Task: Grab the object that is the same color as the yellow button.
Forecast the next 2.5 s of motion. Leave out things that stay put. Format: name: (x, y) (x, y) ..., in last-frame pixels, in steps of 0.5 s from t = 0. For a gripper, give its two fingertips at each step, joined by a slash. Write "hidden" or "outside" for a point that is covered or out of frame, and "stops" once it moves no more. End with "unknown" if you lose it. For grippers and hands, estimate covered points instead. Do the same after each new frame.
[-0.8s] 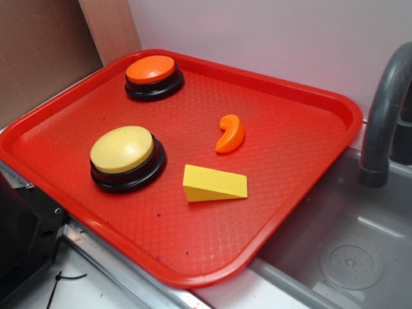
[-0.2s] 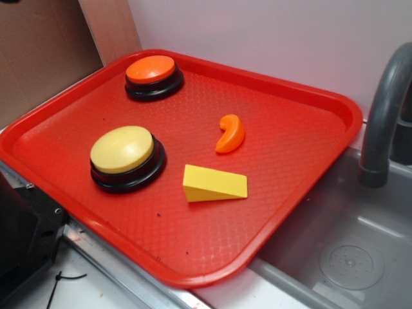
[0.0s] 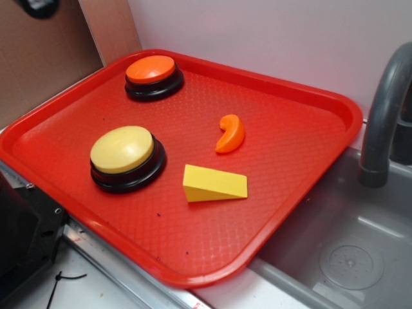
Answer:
yellow wedge block: (213, 184) (213, 184) (213, 184) (213, 186) (225, 183) (214, 180)
robot's right gripper: outside/(63, 17) (160, 52)/(164, 88) (229, 137)/(223, 177) (240, 178)/(232, 221) (233, 188)/(232, 216) (214, 182)/(214, 203)

